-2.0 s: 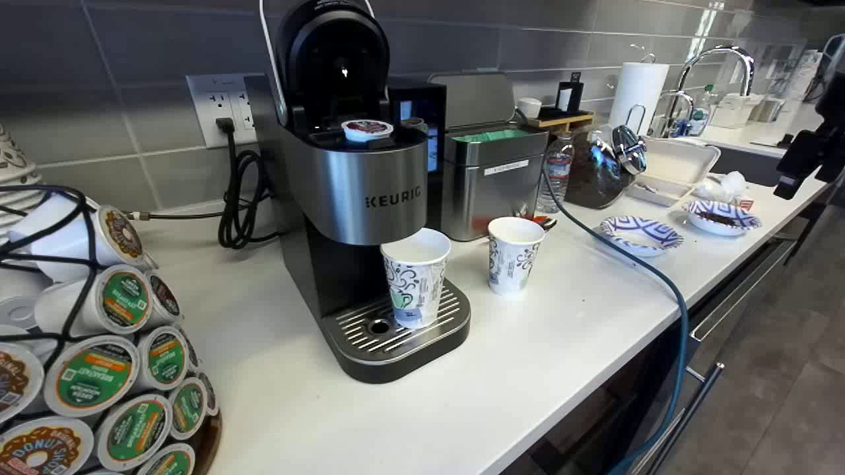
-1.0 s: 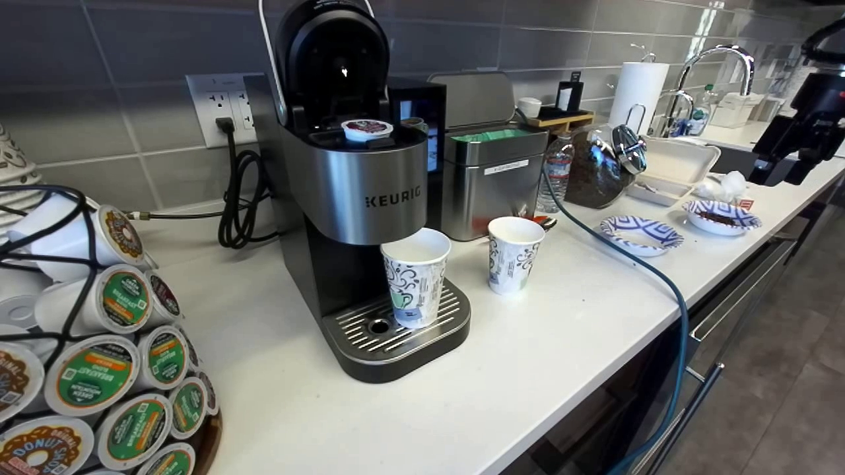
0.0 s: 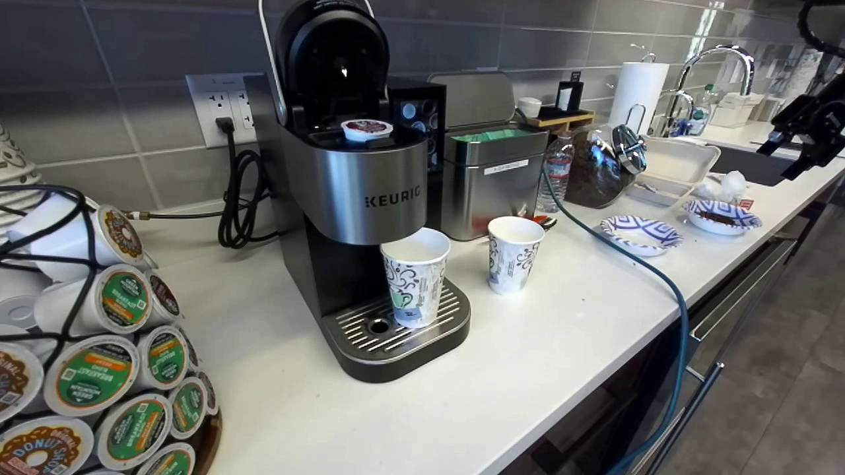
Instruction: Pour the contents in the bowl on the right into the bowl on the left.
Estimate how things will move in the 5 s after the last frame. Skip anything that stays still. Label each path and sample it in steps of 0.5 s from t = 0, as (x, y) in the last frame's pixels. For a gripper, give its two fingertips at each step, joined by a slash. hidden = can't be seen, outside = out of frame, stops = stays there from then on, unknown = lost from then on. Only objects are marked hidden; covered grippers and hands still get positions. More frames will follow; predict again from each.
blue and white patterned paper bowl: (721, 218) (721, 218) (721, 218) (721, 218) (721, 218) (721, 218) (718, 216) (717, 209) (727, 203) (741, 205) (746, 207)
pile of dark coffee beans: (720, 219) (720, 219) (720, 219) (720, 219) (720, 219) (719, 219) (715, 218) (712, 211) (721, 206) (734, 210) (739, 214)
gripper: (787, 179)/(765, 158) (799, 187)/(776, 158) (794, 188)/(772, 159) (777, 208)/(753, 180) (770, 224)/(748, 197) (760, 227)/(742, 207) (747, 221)/(744, 217) (746, 216)/(745, 215) (758, 198)/(758, 197) (778, 201)/(777, 200) (778, 199)/(777, 198)

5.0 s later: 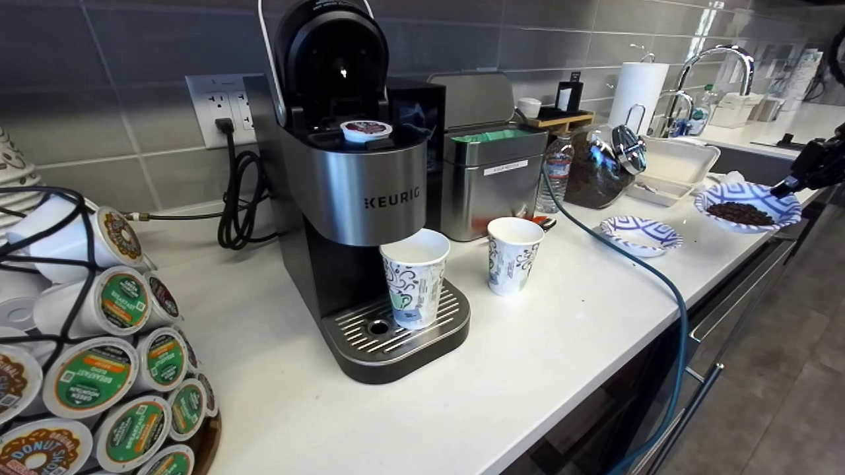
blue and white patterned paper bowl: (746, 207) (711, 192) (687, 182) (677, 189) (672, 185) (670, 178) (670, 181) (669, 185) (663, 179) (663, 173) (665, 168)
pile of dark coffee beans: (739, 214) (706, 197) (681, 190) (671, 199) (665, 197) (662, 191) (662, 195) (661, 202) (655, 201) (654, 198) (649, 209)
gripper: (778, 199)/(777, 198) (742, 182)/(742, 181) (719, 170)/(718, 170) (708, 176)/(707, 176) (704, 170)/(703, 170) (702, 161)/(702, 162) (703, 166)/(702, 166) (701, 173)/(700, 173) (696, 166)/(695, 166) (697, 159)/(695, 160) (699, 156)/(698, 157)

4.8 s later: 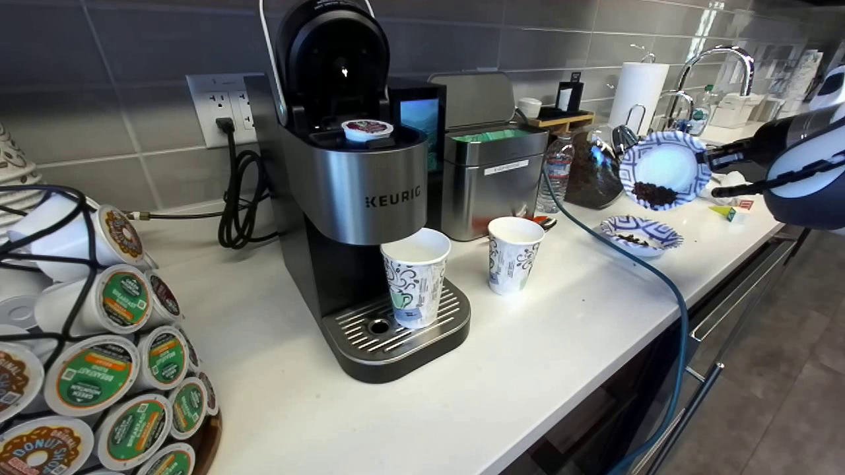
blue and white patterned paper bowl: (664, 170) (665, 165) (662, 159) (659, 153) (663, 144) (664, 157) (675, 172) (691, 173) (705, 171) (694, 191) (680, 215)
pile of dark coffee beans: (654, 199) (642, 224) (640, 232) (638, 238) (638, 240) (638, 240) (638, 240) (638, 240) (638, 240) hidden hidden
gripper: (699, 157)/(697, 157) (699, 151)/(698, 152) (695, 148)/(693, 149) (691, 143)/(690, 144) (697, 131)/(696, 132) (699, 138)/(697, 139) (704, 160)/(703, 161) (723, 159)/(722, 159) (732, 160)/(731, 160) (755, 172)/(755, 172) (714, 204)/(714, 204)

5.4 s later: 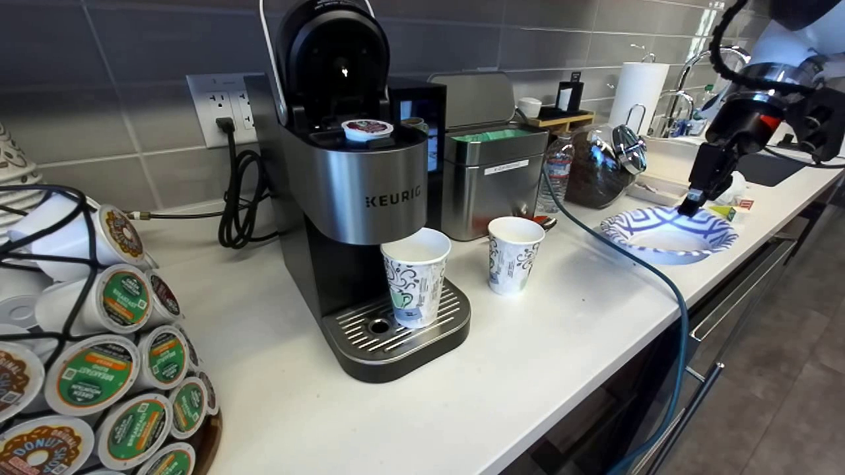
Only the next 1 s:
blue and white patterned paper bowl: (668, 235) (637, 229) (606, 223)
gripper: (687, 219)/(687, 218) (649, 218)/(649, 217) (640, 214)/(639, 214)

